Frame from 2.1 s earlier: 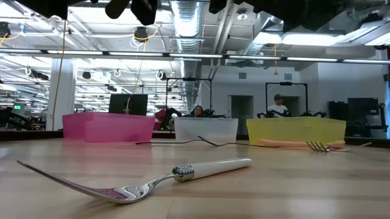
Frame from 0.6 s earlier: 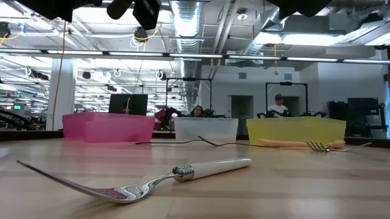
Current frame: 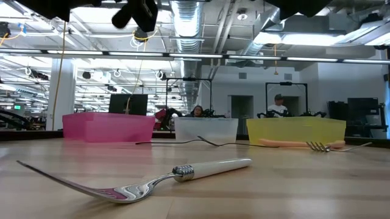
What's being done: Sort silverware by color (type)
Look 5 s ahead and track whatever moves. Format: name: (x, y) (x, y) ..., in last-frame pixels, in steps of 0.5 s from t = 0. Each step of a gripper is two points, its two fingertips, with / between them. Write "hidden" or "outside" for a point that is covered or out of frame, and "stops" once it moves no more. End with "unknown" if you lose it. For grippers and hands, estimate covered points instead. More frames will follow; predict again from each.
black fork: (131, 6) (133, 9) (139, 13) (162, 29) (186, 45) (211, 60) (240, 76) (248, 83) stops
robot's left gripper: outside outside outside (138, 22)/(140, 8) (136, 28)/(139, 14) (136, 26)/(137, 13) (132, 23)/(132, 10) (131, 30)/(128, 17) (129, 41)/(129, 29) (130, 49)/(131, 37) (135, 44)/(137, 32)
robot's right gripper: outside outside outside outside (191, 24)/(192, 24) (209, 54)/(209, 53) (236, 63)/(236, 63) (245, 76)/(245, 75) stops

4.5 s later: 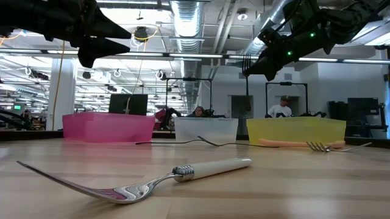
black fork: (247, 83) (247, 83) (247, 83) (246, 83) (246, 82) (247, 84) (256, 86) (272, 91) (288, 96) (297, 96) (297, 106)
robot's left gripper: (130, 49)/(131, 37) (135, 44)/(137, 32) (141, 47)/(143, 36) (148, 51)/(151, 39) (150, 36)/(152, 23) (148, 26)/(149, 12) (146, 15)/outside outside outside outside outside
robot's right gripper: (245, 73)/(245, 73) (244, 74)/(244, 73) (244, 73)/(244, 73) (244, 73)/(244, 73) (244, 73)/(244, 73) (242, 70)/(242, 70) (252, 82)/(252, 82) (270, 91)/(270, 90) (282, 87)/(283, 87) (295, 90)/(295, 89) (296, 104)/(296, 104)

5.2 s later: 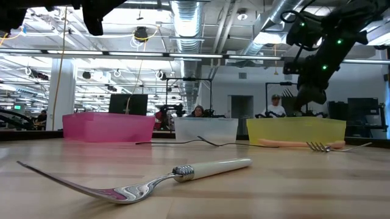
black fork: (297, 109) (296, 111) (295, 125) hidden hidden hidden hidden hidden hidden hidden hidden
robot's left gripper: outside outside outside outside outside outside outside (138, 17)/outside (141, 32)/(140, 13) (173, 41)/(176, 25) (179, 70)/(184, 62)
robot's right gripper: (296, 108)/(296, 108) (296, 111)/(296, 111) (295, 113)/(295, 113) (295, 114)/(295, 112) (281, 100)/(283, 97) (257, 56)/(257, 58) (264, 21)/(259, 29) (272, 10)/(265, 19) (275, 7)/(267, 17) (277, 10)/(269, 21) (277, 10)/(269, 21)

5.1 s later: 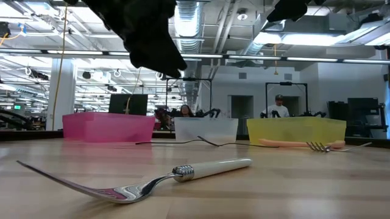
black fork: (179, 142) (179, 142) (179, 142) (179, 142) (179, 142) (179, 142) (179, 142) (179, 142) (179, 142) (185, 142) (182, 125)
robot's left gripper: (179, 75)/(185, 68) (182, 86)/(188, 82) (182, 103)/(186, 102) (184, 108)/(187, 110) (186, 123)/(188, 127) (188, 124)/(191, 127) (187, 126)/(188, 130) (188, 140)/(189, 145) (189, 151)/(190, 153) (190, 145)/(191, 145) (189, 127)/(189, 127)
robot's right gripper: (277, 10)/(269, 21) (277, 13)/(270, 23) (277, 13)/(270, 24) (277, 13)/(270, 24) (279, 14)/(271, 25) (279, 15)/(272, 25) stops

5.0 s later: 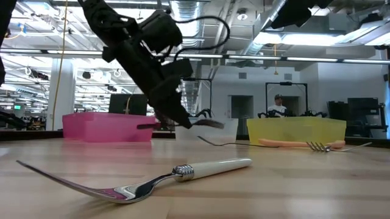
black fork: (182, 125) (185, 88) hidden hidden hidden hidden hidden hidden hidden hidden (166, 3)
robot's left gripper: (189, 127)/(189, 127) (195, 88)/(195, 88) (188, 28)/(188, 28) outside outside outside outside outside outside outside outside
robot's right gripper: (280, 16)/(273, 27) (280, 16)/(273, 28) (280, 17)/(273, 28) (270, 2)/(263, 13) (262, 4)/(254, 14) (253, 5)/(246, 14) outside/(241, 11) (251, 5)/(244, 17) (213, 16)/(210, 29) outside/(195, 3) outside

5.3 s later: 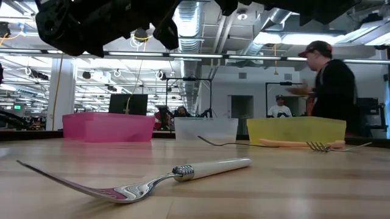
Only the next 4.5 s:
black fork: (173, 3) (174, 4) (182, 5) (190, 8) (193, 20) (209, 35) (247, 54) (265, 76) (278, 97) (291, 119)
robot's left gripper: outside outside outside outside (208, 0)/outside (209, 25)/(203, 4) (190, 26)/(186, 8) (172, 14)/outside (166, 15)/outside (166, 18)/(165, 2)
robot's right gripper: outside outside outside outside outside outside (235, 35)/(235, 35) (264, 69)/(264, 68) (279, 103)/(279, 103) (284, 113)/(284, 113)

